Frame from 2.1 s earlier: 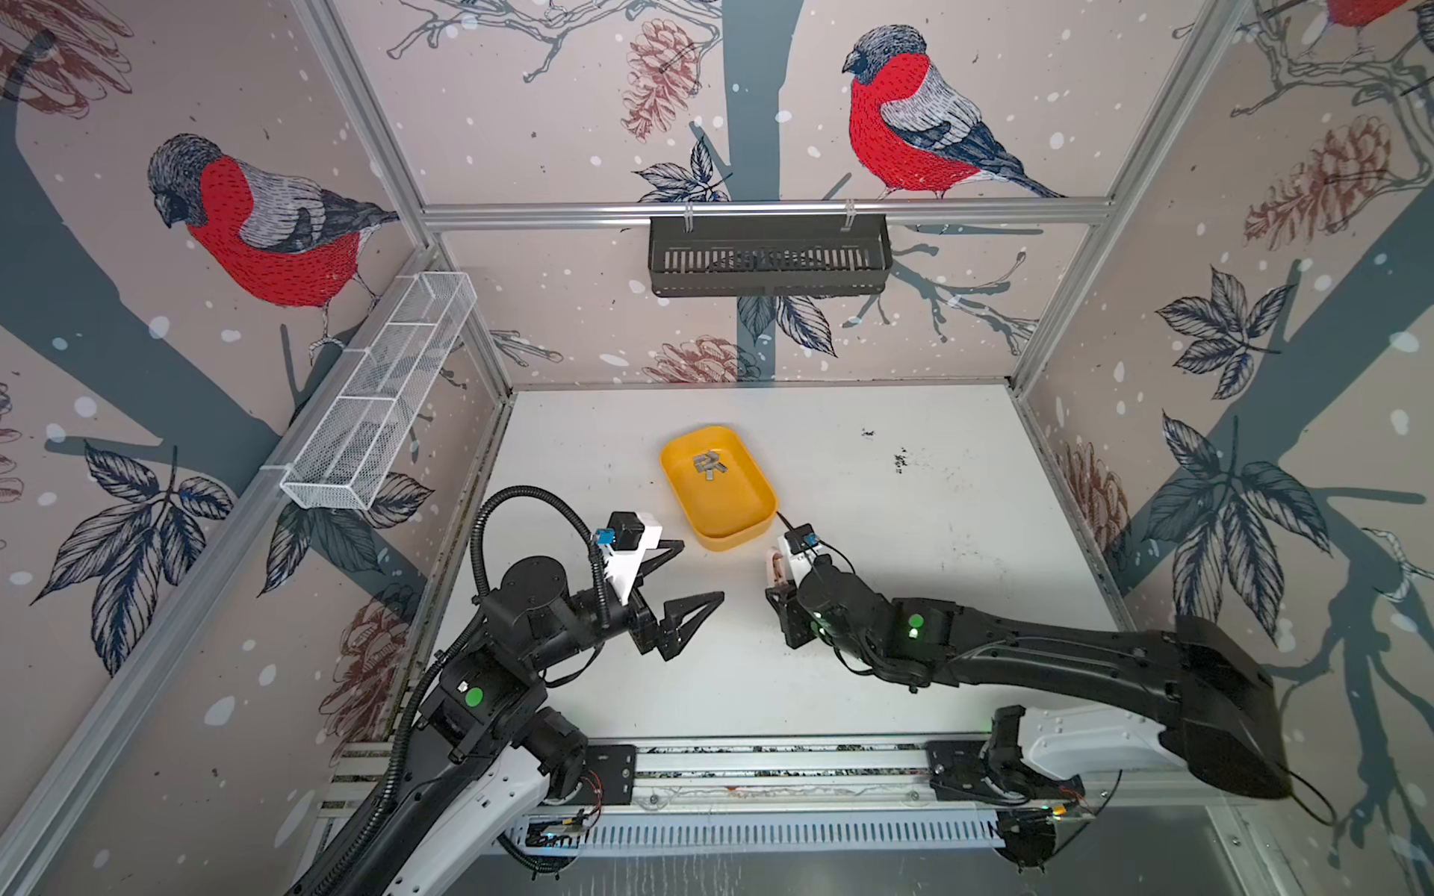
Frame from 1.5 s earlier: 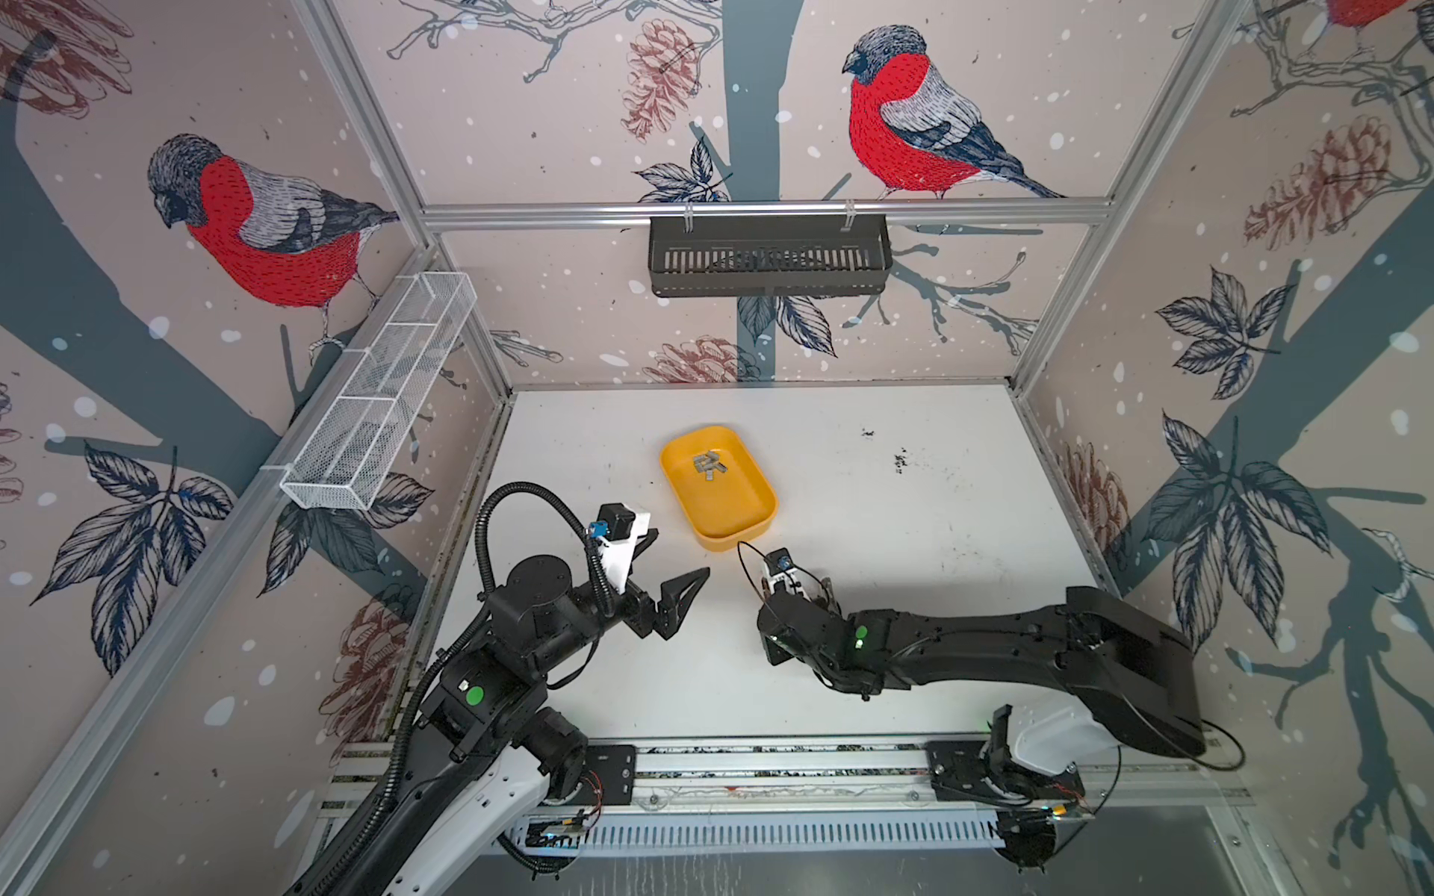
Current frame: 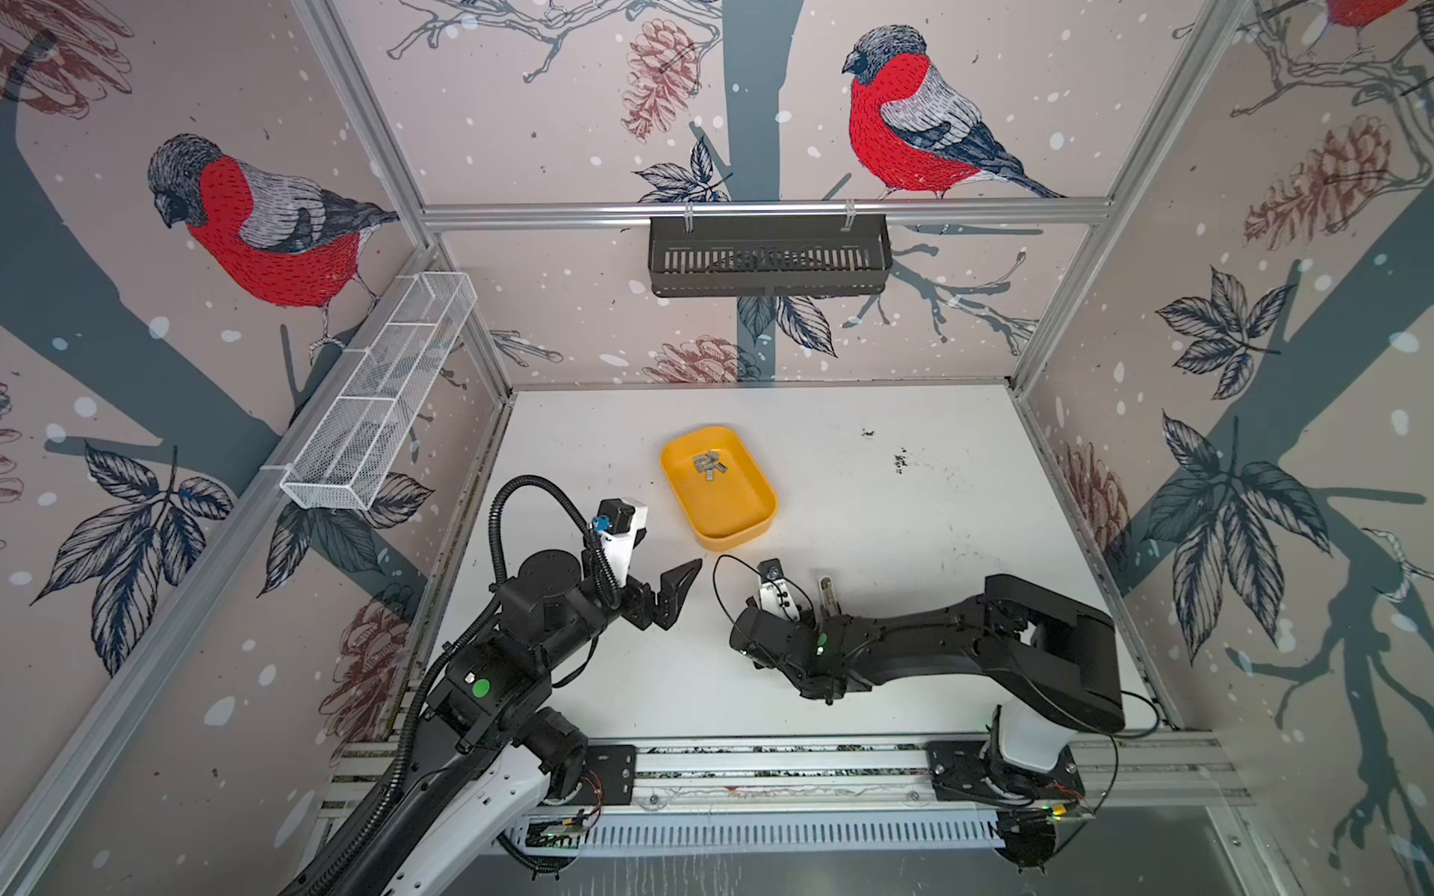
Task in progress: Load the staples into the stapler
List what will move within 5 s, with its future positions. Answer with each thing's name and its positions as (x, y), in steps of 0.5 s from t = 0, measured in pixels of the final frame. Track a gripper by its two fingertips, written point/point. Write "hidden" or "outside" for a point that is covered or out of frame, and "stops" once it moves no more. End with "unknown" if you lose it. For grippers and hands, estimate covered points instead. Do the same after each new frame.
robot's left gripper: (648, 531)/(700, 561) (659, 534)/(710, 564) (696, 510)/(741, 519) (707, 466)/(741, 464) (710, 460)/(731, 457) (707, 467)/(725, 464) (702, 467)/(714, 466) (709, 454)/(716, 453) (716, 449)/(721, 449) (712, 461)/(719, 461) (713, 465)/(721, 465)
robot's right gripper: (754, 621)/(776, 615) (756, 602)/(789, 593) (803, 537)/(856, 530) (818, 529)/(869, 519) (817, 534)/(867, 525) (820, 536)/(870, 528) stops

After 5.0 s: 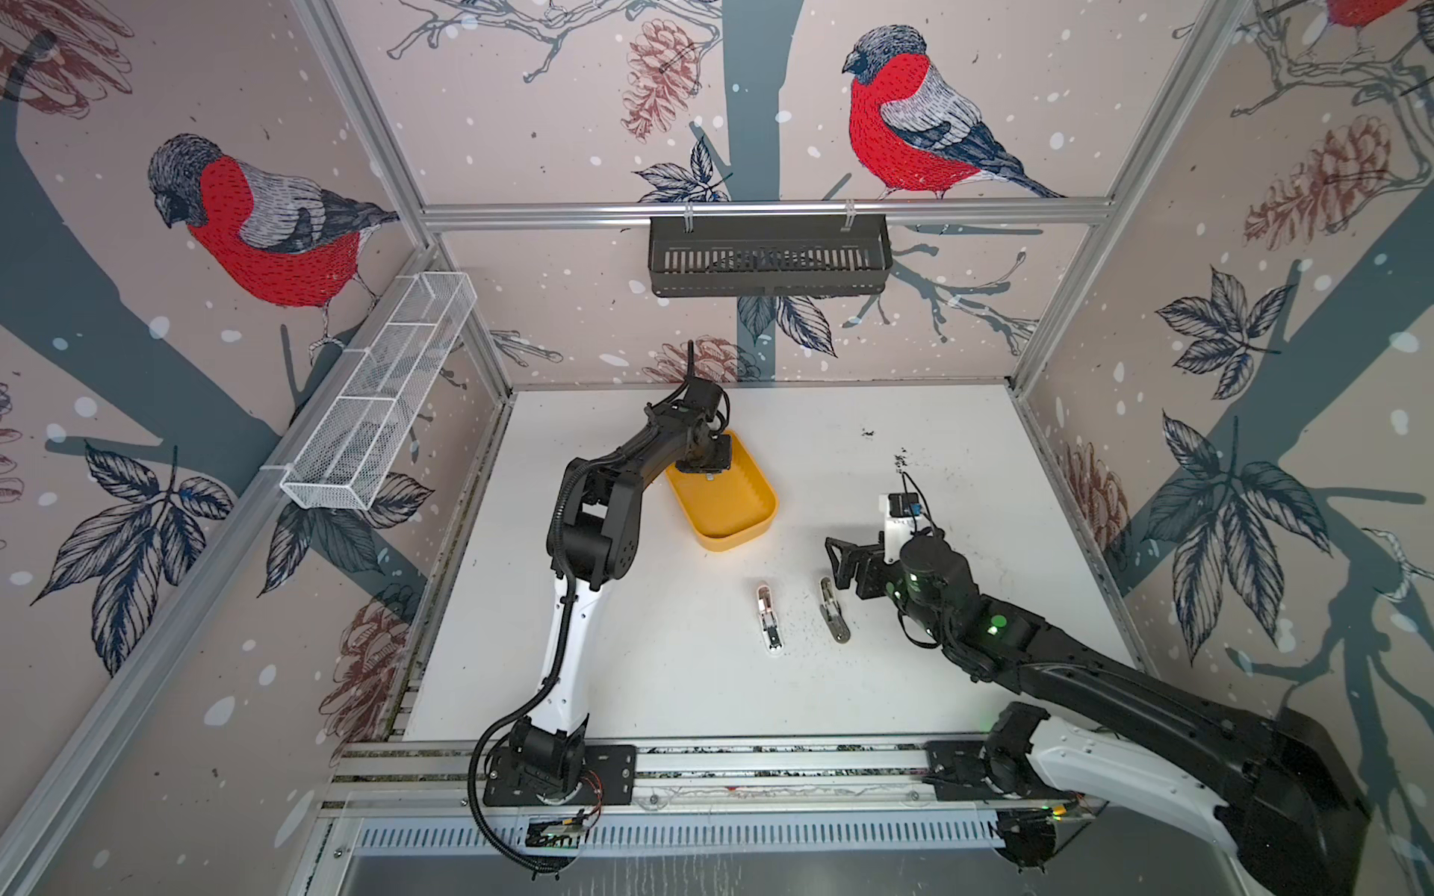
small staple strip: hidden hidden hidden (757, 508) (786, 507) (804, 502) (814, 507) stops
robot's left gripper: (713, 465)/(721, 465) (716, 465)/(719, 465) (713, 466)/(714, 466) (739, 496)/(740, 496) (788, 506)/(789, 507) (803, 499)/(803, 499) (816, 501)/(816, 502) stops
robot's right gripper: (828, 541)/(878, 535) (828, 542)/(878, 536) (828, 541)/(877, 535) (828, 536)/(865, 530) (840, 530)/(852, 520) (843, 510)/(842, 503) (833, 499)/(832, 494) stops

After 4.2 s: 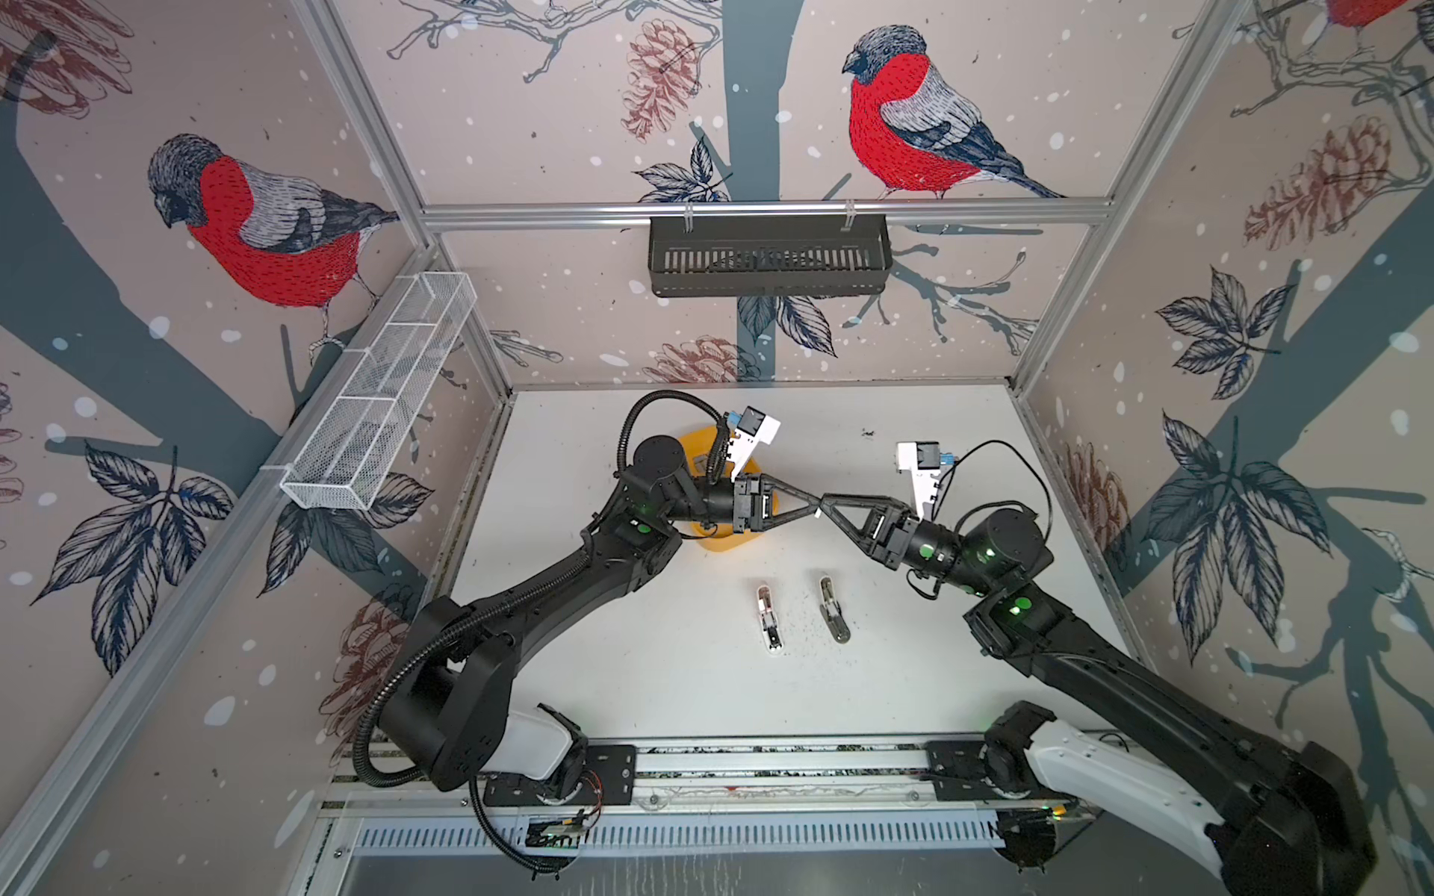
robot's left gripper: (820, 504)/(820, 504) (821, 504)/(821, 505) (821, 503)/(821, 504) (821, 506)/(821, 506) (821, 507)/(821, 507) (821, 507)/(821, 508) (822, 509)/(822, 509) (822, 508)/(823, 510) (817, 508)/(819, 511) (767, 497)/(784, 506) (731, 530)/(760, 556)
robot's right gripper: (822, 502)/(822, 499) (822, 502)/(822, 500) (823, 500)/(823, 498) (824, 500)/(824, 498) (824, 501)/(825, 498) (823, 501)/(823, 498) (824, 501)/(825, 498) (825, 500)/(825, 498) (828, 499)/(829, 497) (837, 513)/(842, 511) (830, 562)/(838, 559)

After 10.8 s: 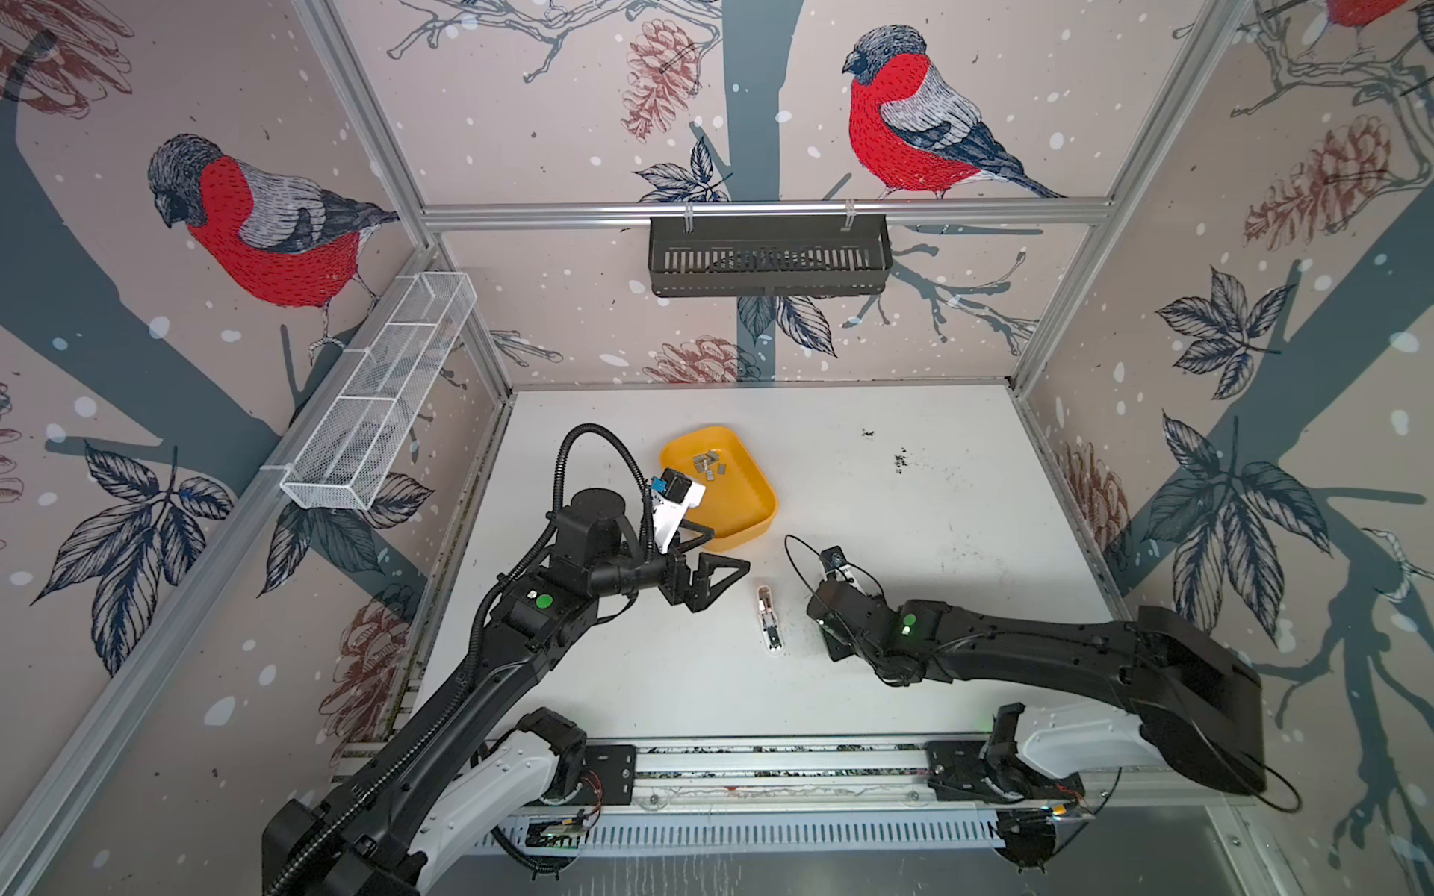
robot's left gripper: (714, 533)/(747, 566) (714, 534)/(747, 566) (714, 534)/(747, 566) (714, 534)/(748, 566) (714, 534)/(748, 566) (714, 534)/(748, 565) (711, 533)/(748, 558) (693, 528)/(738, 539) (677, 501)/(726, 499) (689, 484)/(731, 482) (697, 473)/(734, 472)
robot's right gripper: (830, 614)/(842, 610) (837, 611)/(847, 608) (837, 617)/(847, 614) (842, 622)/(851, 620) (842, 624)/(851, 622) (836, 600)/(848, 597) (823, 580)/(856, 572) (815, 572)/(867, 558) (822, 571)/(874, 555) (835, 565)/(888, 552) (843, 558)/(897, 547)

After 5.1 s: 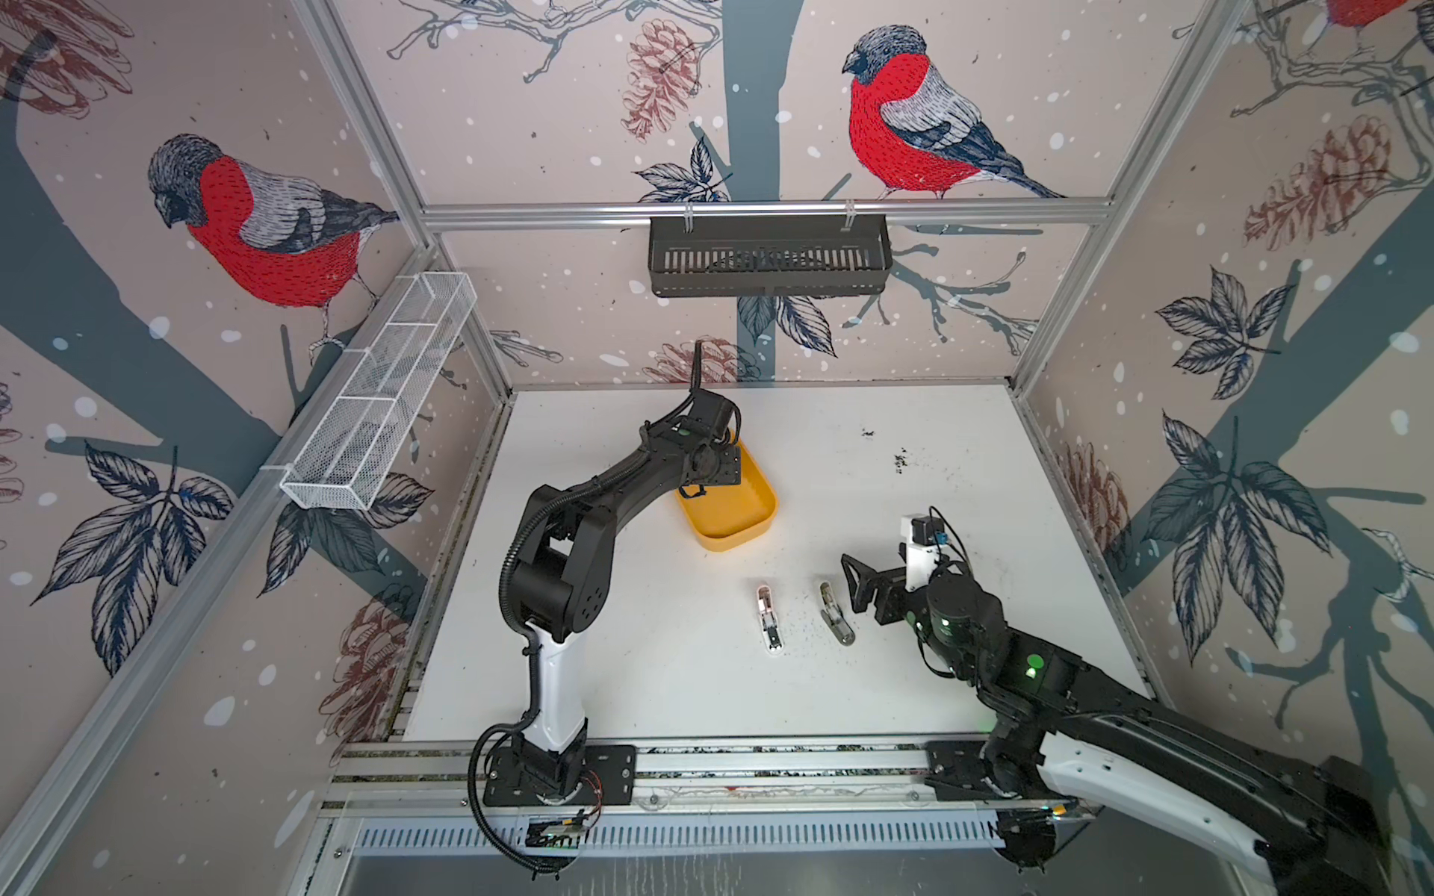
robot's left gripper: (696, 470)/(733, 469) (701, 468)/(728, 468) (700, 465)/(716, 465) (702, 465)/(716, 465) (703, 466)/(711, 466) stops

